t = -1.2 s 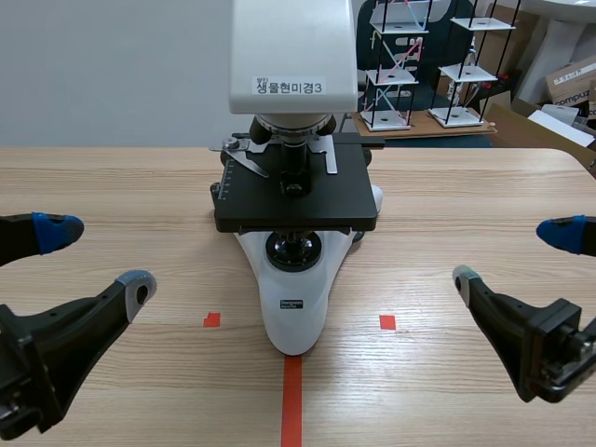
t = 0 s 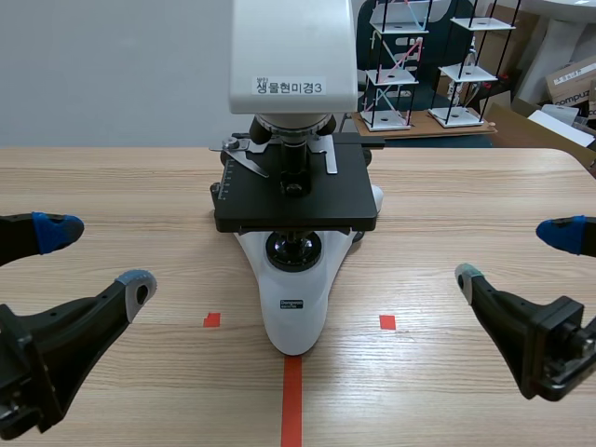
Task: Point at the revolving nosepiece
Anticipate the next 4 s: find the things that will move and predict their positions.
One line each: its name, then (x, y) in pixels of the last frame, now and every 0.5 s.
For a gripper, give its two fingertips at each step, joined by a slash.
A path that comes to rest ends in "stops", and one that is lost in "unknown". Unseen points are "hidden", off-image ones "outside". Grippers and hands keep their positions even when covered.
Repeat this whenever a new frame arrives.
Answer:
right gripper: (540, 230)/(461, 270) (494, 185)/(441, 210) (448, 140)/(422, 150) (411, 112)/(400, 115) (387, 111)/(377, 115) (372, 110)/(363, 115) stops

